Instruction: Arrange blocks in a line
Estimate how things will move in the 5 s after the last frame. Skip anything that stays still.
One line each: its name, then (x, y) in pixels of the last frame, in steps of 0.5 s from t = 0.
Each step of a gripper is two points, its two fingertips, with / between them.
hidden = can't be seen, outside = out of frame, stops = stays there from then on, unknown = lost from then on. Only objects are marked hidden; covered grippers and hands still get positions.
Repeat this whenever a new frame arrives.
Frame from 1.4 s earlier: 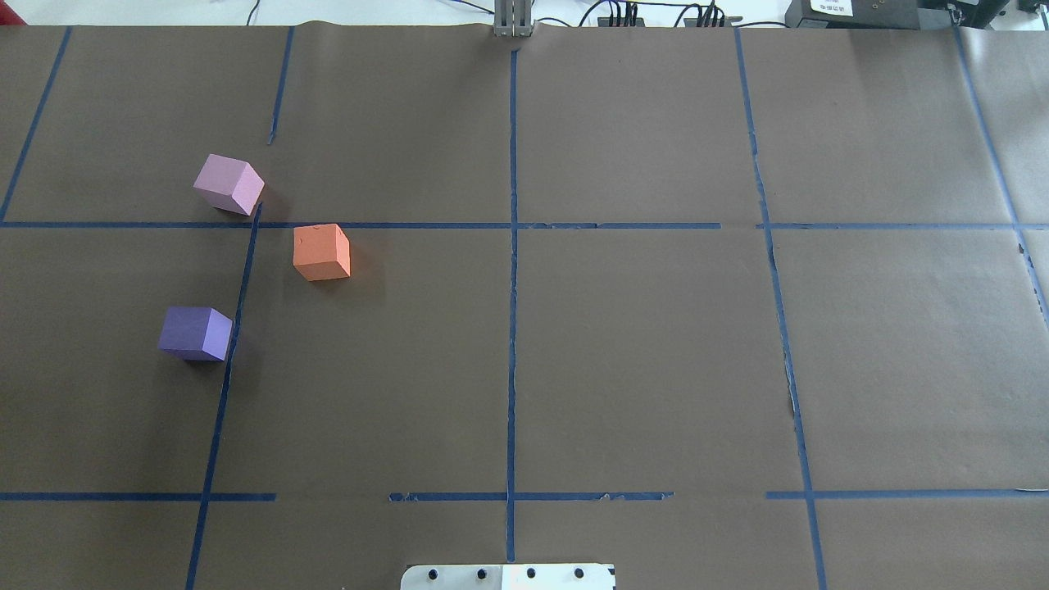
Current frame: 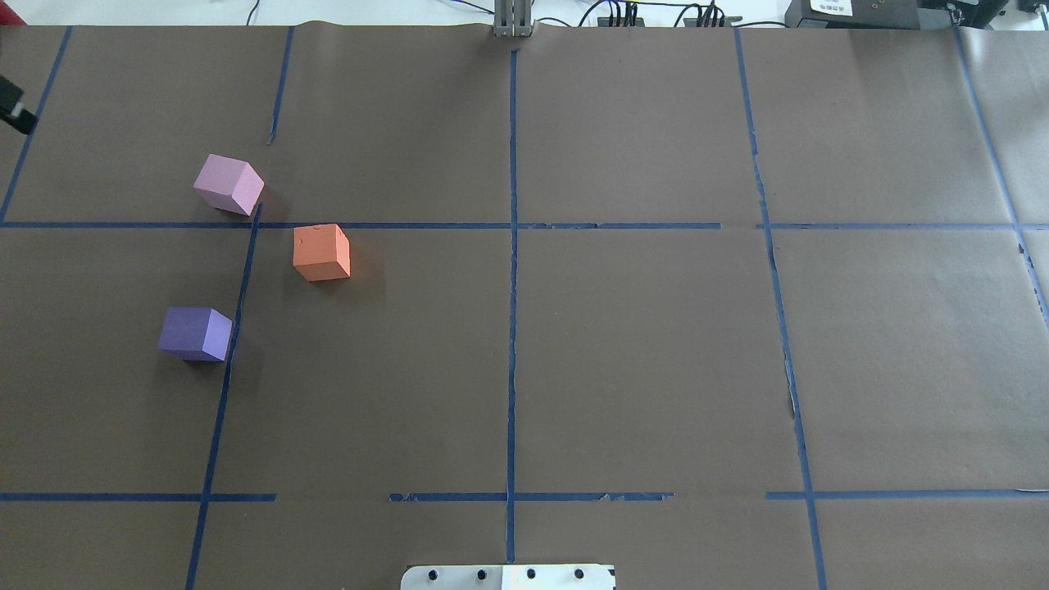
orange block: (321, 252) (321, 252) (321, 252) (321, 252) (321, 252) (321, 252) (321, 252) (321, 252) (325, 252) (315, 231) (259, 200)
robot's left gripper: outside/(24, 128) (162, 165)/(230, 175) (246, 224)/(309, 226) (274, 247)/(335, 242) (281, 254)/(341, 248) (288, 261)/(347, 254) (290, 260)/(348, 254) (293, 254)/(351, 248) (301, 257)/(353, 252) (305, 239)/(342, 235) (248, 190)/(290, 190)

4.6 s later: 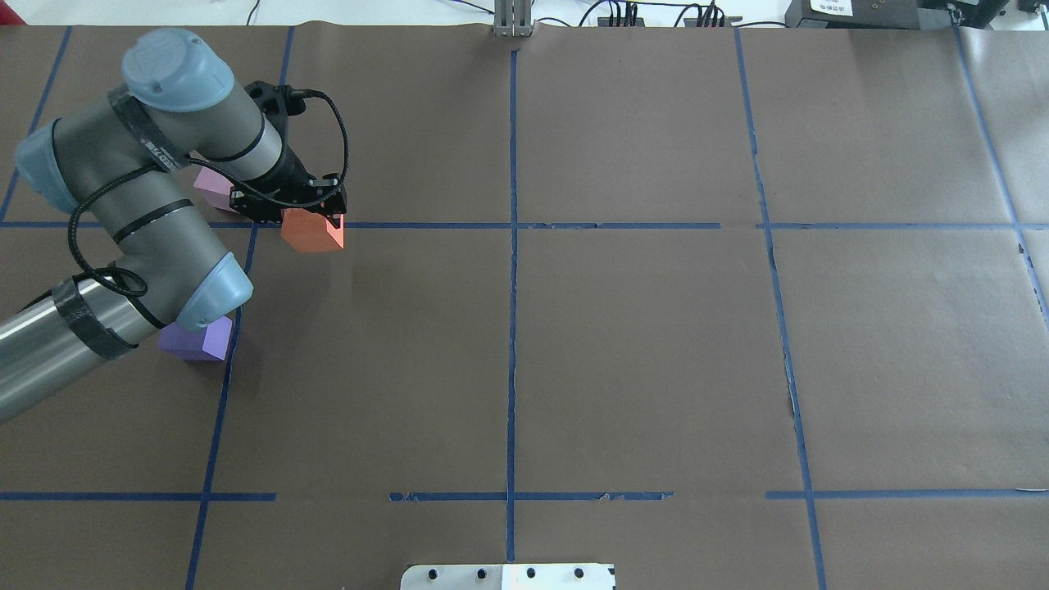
orange block: (311, 225) (243, 193) (178, 201) (161, 222) (181, 234) (200, 247) (208, 252) stops
robot's left gripper: (299, 229)/(336, 225) (222, 181)/(266, 183) (136, 201)/(179, 207) (150, 217)/(189, 218) (183, 237)/(219, 237) (194, 251)/(229, 252) (195, 255)/(230, 256) (184, 248)/(240, 249) (135, 202)/(198, 203) outside/(46, 144) outside

